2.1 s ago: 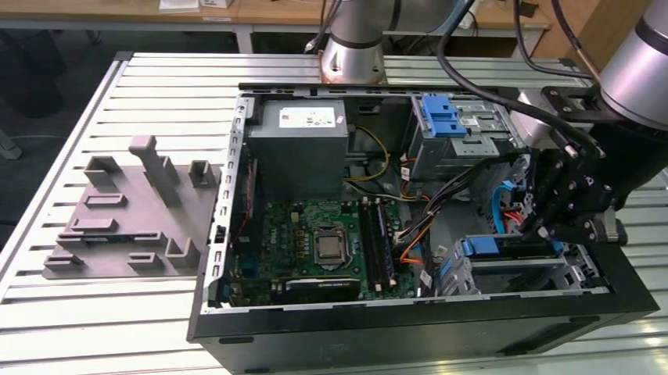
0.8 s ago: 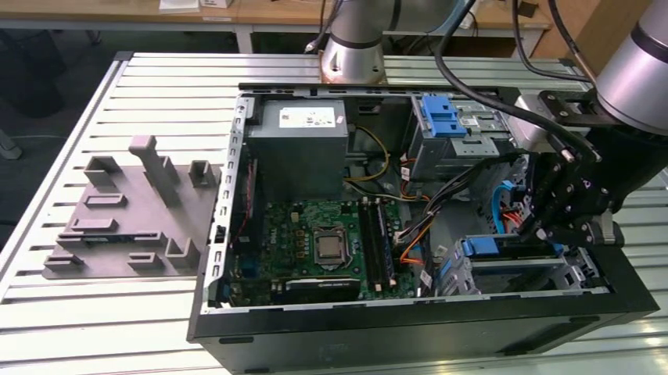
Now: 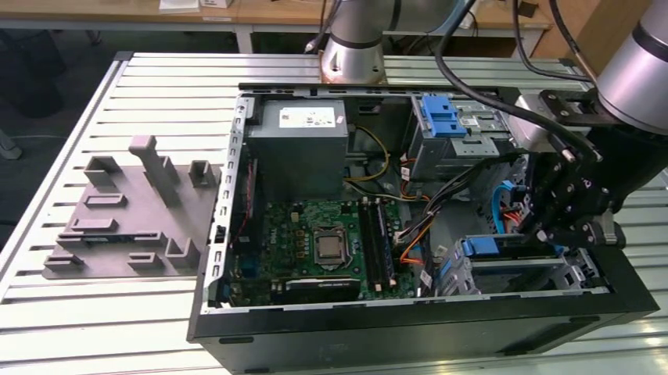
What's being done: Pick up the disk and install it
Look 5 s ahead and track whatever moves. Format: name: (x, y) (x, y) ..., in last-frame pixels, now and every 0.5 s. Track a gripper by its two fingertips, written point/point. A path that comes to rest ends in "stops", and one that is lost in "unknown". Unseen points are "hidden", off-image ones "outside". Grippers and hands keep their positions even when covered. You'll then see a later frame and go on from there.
gripper: (527, 233)/(530, 241) (529, 229)/(534, 239) (532, 233)/(533, 233) (533, 233)/(533, 233) (533, 233)/(533, 233) (532, 233)/(532, 233) (518, 233)/(518, 234) (506, 234)/(506, 234) (510, 227)/(510, 227) (511, 216)/(511, 216) (515, 203)/(515, 203)

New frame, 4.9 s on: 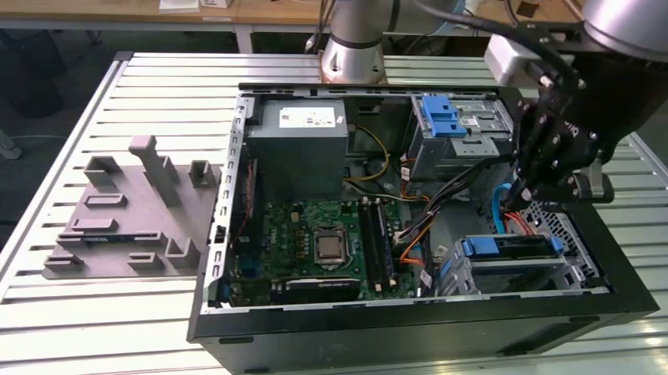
gripper: (514, 205)/(514, 206) (517, 192)/(518, 192) (517, 184)/(517, 184) (516, 182)/(519, 187) (513, 183)/(519, 193) (510, 187)/(516, 197) (510, 193)/(514, 200) (510, 194)/(512, 198) (507, 191)/(509, 195) (507, 195)/(509, 199) (508, 198)/(510, 202)

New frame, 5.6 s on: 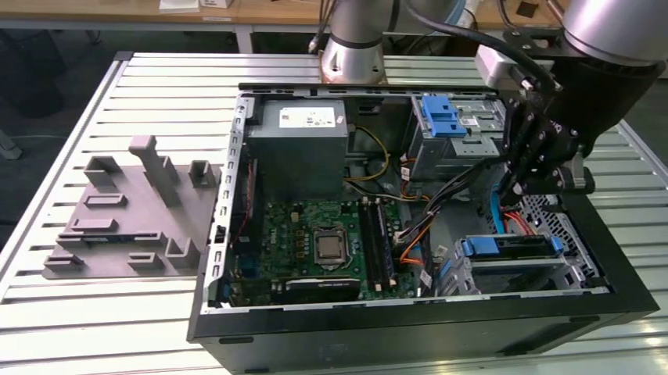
gripper: (506, 194)/(507, 198) (507, 204)/(509, 209) (509, 213)/(511, 218) (511, 216)/(513, 221) (512, 223)/(514, 228) (512, 228)/(514, 233) stops

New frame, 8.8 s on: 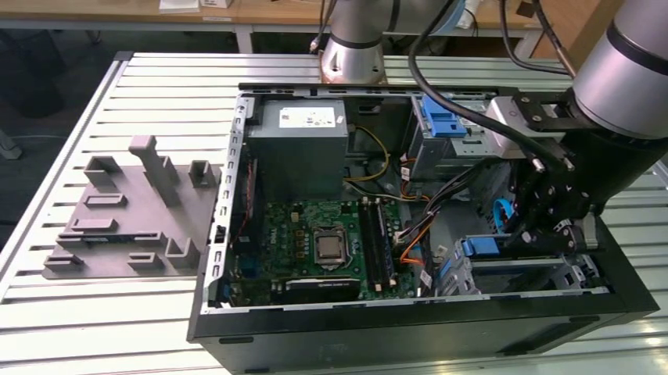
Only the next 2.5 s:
gripper: (512, 231)/(517, 242) (513, 231)/(518, 242) (514, 229)/(519, 240) (517, 226)/(521, 237) (520, 228)/(521, 230) (520, 229)/(521, 229)

